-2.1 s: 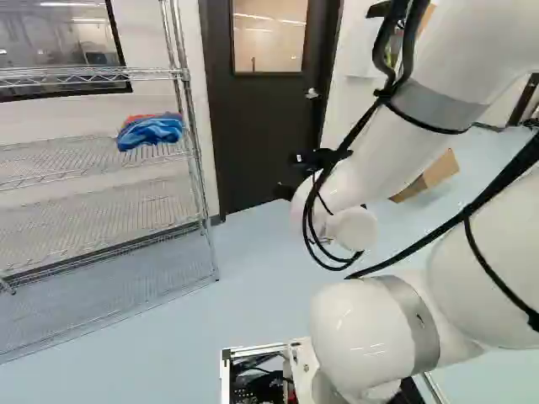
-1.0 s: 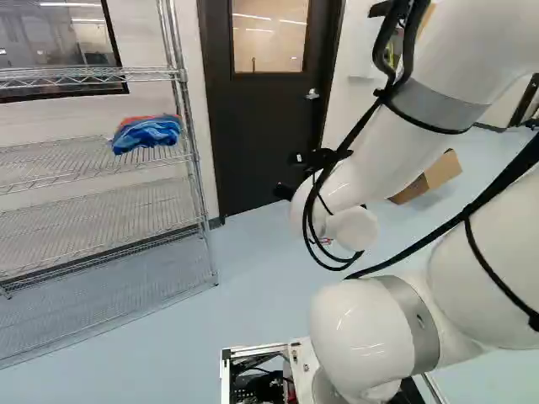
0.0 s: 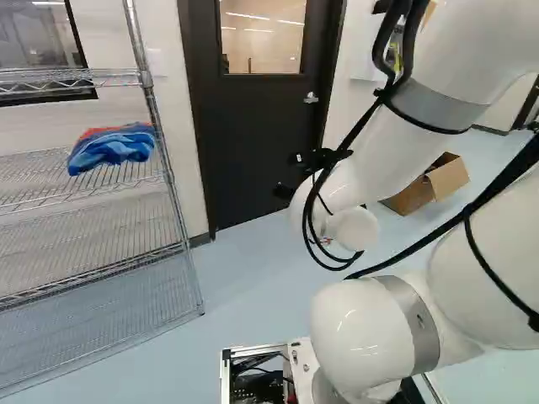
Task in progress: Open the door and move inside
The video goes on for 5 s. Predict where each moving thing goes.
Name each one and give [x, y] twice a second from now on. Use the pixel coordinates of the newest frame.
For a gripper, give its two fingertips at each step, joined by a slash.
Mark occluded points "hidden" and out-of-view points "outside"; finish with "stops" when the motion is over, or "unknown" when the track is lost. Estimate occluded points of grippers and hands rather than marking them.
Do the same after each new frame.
dark door with window: [258, 110] [253, 115] [245, 120] [230, 128] [215, 136] [192, 146] [169, 158] [164, 160] stops
robot's right gripper: [279, 183]/[315, 181] [279, 183]/[315, 181] [279, 183]/[315, 181] [279, 183]/[315, 181] [279, 183]/[315, 181] [279, 183]/[315, 181] [279, 183]/[315, 181] [278, 181]/[314, 180] [280, 176]/[315, 175] [284, 162]/[319, 162] [284, 151]/[318, 148]

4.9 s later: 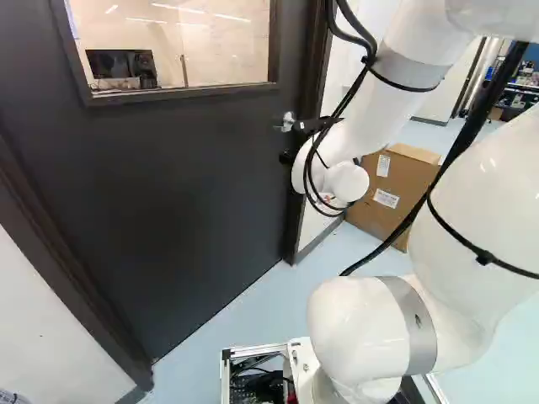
robot's right gripper: [284, 153]/[318, 151] [279, 144]/[312, 138] [273, 139]/[304, 127] [268, 136]/[296, 118] [268, 130]/[294, 110] [268, 127]/[293, 108] [265, 126]/[290, 107] [263, 129]/[287, 110] [262, 138]/[286, 120] [262, 147]/[285, 129] [259, 155]/[282, 138]

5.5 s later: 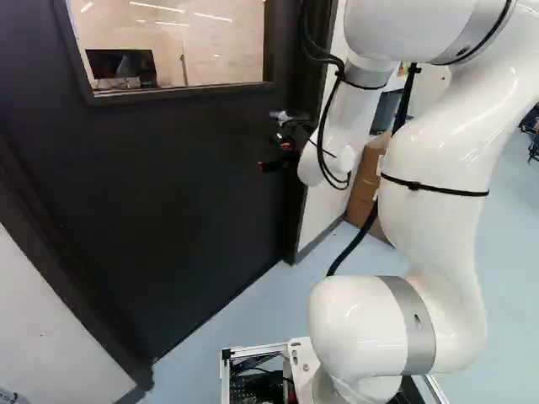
dark door with window: [162, 159] [162, 159] [162, 159] [162, 159] [161, 158] [159, 157] [157, 156] [153, 154] [149, 152] [144, 149] [140, 148]
robot's right gripper: [259, 163]/[281, 147] [259, 170]/[280, 155] [259, 172]/[280, 156] [255, 163]/[277, 148] [253, 158]/[275, 143] [253, 156]/[274, 141] [249, 153]/[269, 139] [244, 151]/[263, 136] [236, 149]/[254, 133] [228, 147]/[245, 131] [221, 144]/[237, 128]

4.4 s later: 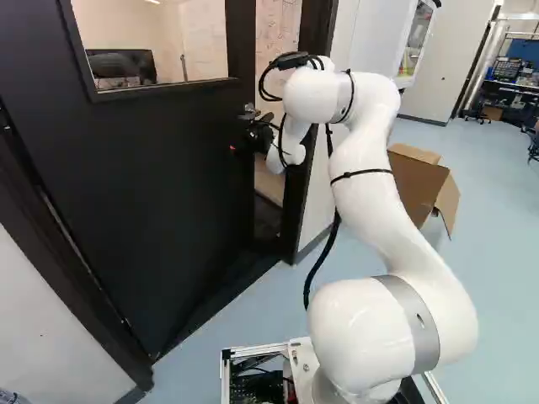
robot's right gripper: [230, 147]/[247, 131] [222, 145]/[239, 128] [217, 143]/[233, 126] [217, 143]/[233, 126] [218, 143]/[235, 127] [219, 143]/[239, 129] [222, 143]/[244, 131] [227, 144]/[251, 133] [234, 144]/[260, 135] [242, 146]/[270, 139] [252, 148]/[282, 143]

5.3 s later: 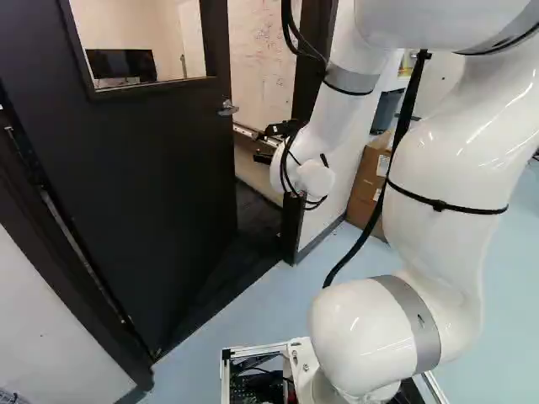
dark door with window: [136, 146] [136, 146] [136, 146] [136, 146] [136, 146] [137, 146] [145, 147] [163, 147] [184, 147] [206, 147] [210, 149]
robot's right gripper: [258, 150]/[289, 146] [269, 153]/[302, 152] [277, 158]/[311, 157] stops

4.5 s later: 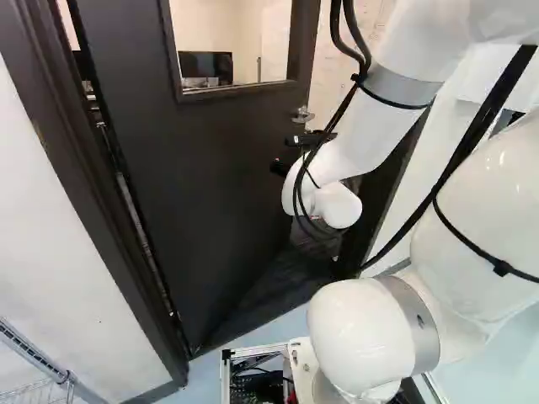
robot's right gripper: [277, 159]/[312, 158] [277, 159]/[312, 158] [277, 159]/[312, 158] [277, 159]/[312, 158] [277, 159]/[312, 158] [279, 158]/[314, 158] [281, 156]/[316, 158] [281, 155]/[315, 158] [277, 154]/[311, 159] [271, 154]/[306, 159] [265, 153]/[299, 159]

